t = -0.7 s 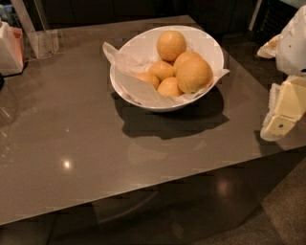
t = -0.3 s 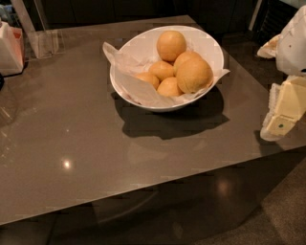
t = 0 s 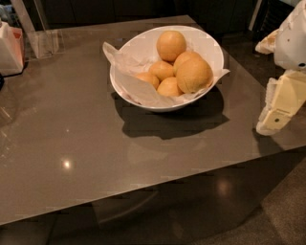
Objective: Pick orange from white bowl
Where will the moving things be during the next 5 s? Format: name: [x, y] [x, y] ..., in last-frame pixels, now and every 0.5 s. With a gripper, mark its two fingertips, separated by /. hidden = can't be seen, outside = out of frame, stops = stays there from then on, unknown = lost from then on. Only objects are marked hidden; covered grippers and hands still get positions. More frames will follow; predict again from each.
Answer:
large orange: [195, 76] [195, 76] [195, 76] [195, 76] [195, 76] [194, 76] [193, 76] [191, 77] [188, 78] [186, 79] [185, 78]
robot gripper: [262, 131]/[257, 48] [234, 106]/[234, 36] [218, 98]/[223, 36] [209, 98]/[217, 42] [199, 99]/[210, 50] [192, 99]/[205, 56] [189, 97]/[204, 57] [187, 97]/[202, 59] [185, 97]/[199, 61] [184, 96]/[197, 62] [184, 95]/[195, 61]

